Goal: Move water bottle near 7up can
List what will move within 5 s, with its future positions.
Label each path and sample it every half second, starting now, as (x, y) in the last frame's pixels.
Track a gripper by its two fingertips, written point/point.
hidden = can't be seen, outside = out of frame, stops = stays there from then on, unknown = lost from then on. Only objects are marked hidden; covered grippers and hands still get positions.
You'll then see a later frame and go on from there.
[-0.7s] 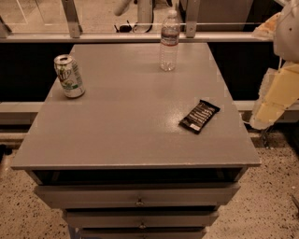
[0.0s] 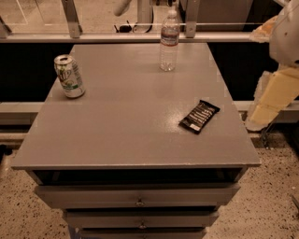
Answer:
clear plastic water bottle: (170, 42) (170, 42) (170, 42) (170, 42) (170, 42) (170, 42) (170, 42) (170, 42) (168, 41) (167, 38) (166, 35)
robot gripper: (250, 127)/(250, 37) (223, 110)/(228, 31) (196, 93)/(206, 25) (173, 78)/(186, 19) (166, 69)/(181, 17) (164, 61)/(178, 17) (160, 52)/(174, 17) (155, 48)/(168, 20) (156, 42)/(164, 25) (157, 36)/(161, 26) (156, 34)/(160, 24)

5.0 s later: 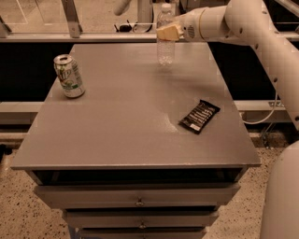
clear plastic water bottle: (166, 35) (160, 36) (143, 37) (125, 41) (113, 46) (103, 53) (94, 60) (88, 65) (87, 67) stops
robot gripper: (156, 34)/(160, 24) (150, 34)/(154, 25) (134, 36)/(137, 26) (115, 39)/(119, 28) (102, 43)/(106, 32) (92, 50)/(97, 38) (83, 57)/(88, 44) (76, 65)/(83, 47) (73, 74)/(86, 45) (73, 82)/(93, 43) (85, 77)/(107, 34)

